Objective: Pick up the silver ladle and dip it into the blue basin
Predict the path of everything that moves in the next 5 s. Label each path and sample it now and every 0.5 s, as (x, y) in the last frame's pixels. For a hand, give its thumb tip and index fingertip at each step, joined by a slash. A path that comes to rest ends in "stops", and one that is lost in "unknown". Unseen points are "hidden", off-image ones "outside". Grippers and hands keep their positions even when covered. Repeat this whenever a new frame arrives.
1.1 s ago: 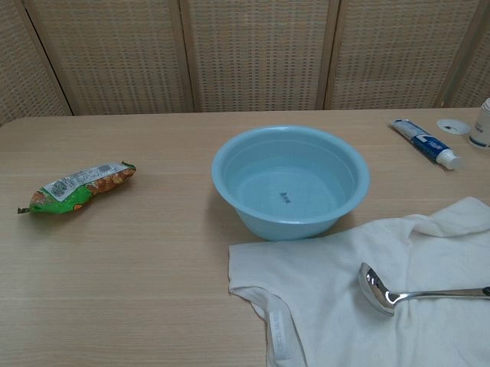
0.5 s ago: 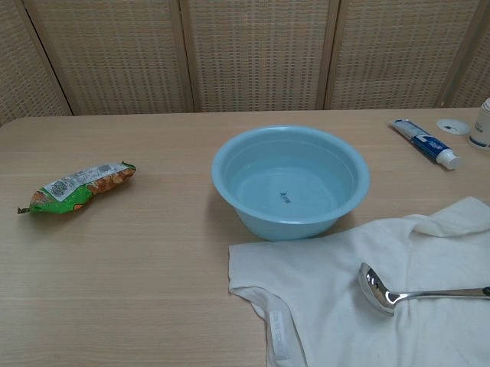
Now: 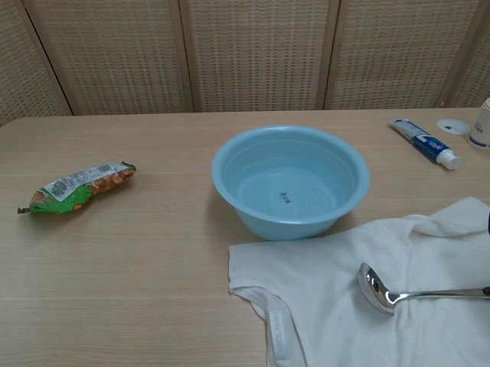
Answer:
silver ladle: (429, 292) (429, 292) (429, 292) (429, 292) (428, 292) (426, 288) (421, 273) (413, 246) (392, 180) (351, 132) (334, 141)
robot hand: (488, 264)/(488, 234) (488, 292)/(481, 265) (488, 300)/(480, 274) (487, 302)/(478, 280) (488, 300)/(481, 284) (488, 292)/(485, 280) (488, 267)/(486, 257) (486, 228)/(480, 219) (462, 147)/(454, 139) (406, 91)/(399, 85) (377, 104)/(371, 97)

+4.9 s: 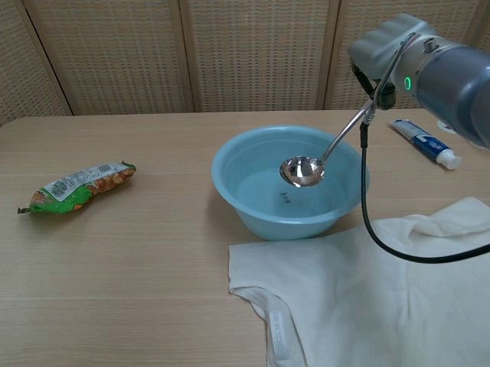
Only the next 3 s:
silver ladle: (335, 142) (330, 135) (338, 138) (328, 161) (321, 169) (335, 147) (345, 125)
robot hand: (380, 104)/(373, 97) (363, 101)/(356, 95) (357, 111)/(349, 105) (355, 131)/(348, 125) (362, 138)/(354, 129) (384, 107)/(375, 99) (393, 84)/(383, 75)

